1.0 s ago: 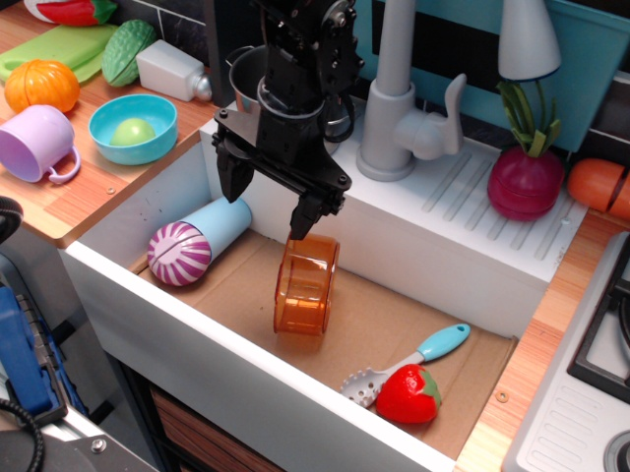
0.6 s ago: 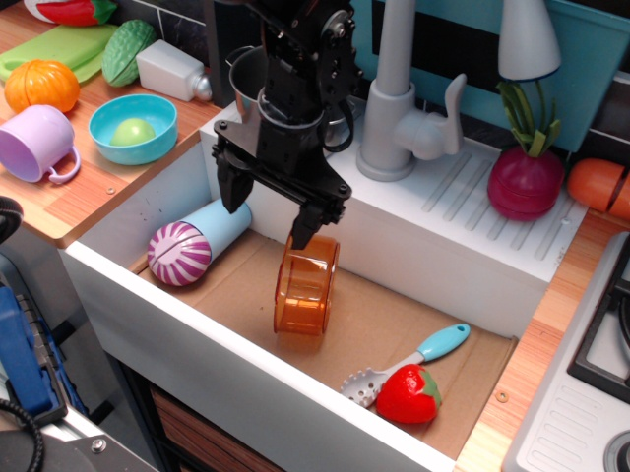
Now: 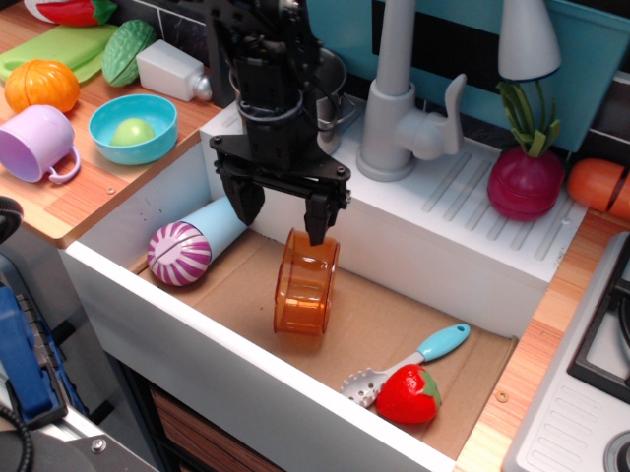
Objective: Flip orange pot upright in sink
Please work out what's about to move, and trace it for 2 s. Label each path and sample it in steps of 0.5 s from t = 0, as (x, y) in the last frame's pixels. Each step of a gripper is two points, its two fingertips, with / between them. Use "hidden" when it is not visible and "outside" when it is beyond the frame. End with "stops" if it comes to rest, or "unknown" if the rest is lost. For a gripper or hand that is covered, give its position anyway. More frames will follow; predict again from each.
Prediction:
transparent orange pot: (306, 283) (306, 283) (306, 282) (326, 281) (314, 280)
black robot gripper: (247, 224)/(316, 245) (257, 237)/(325, 251) (270, 246)/(338, 256) (304, 265)/(358, 277) (323, 276)/(346, 282)

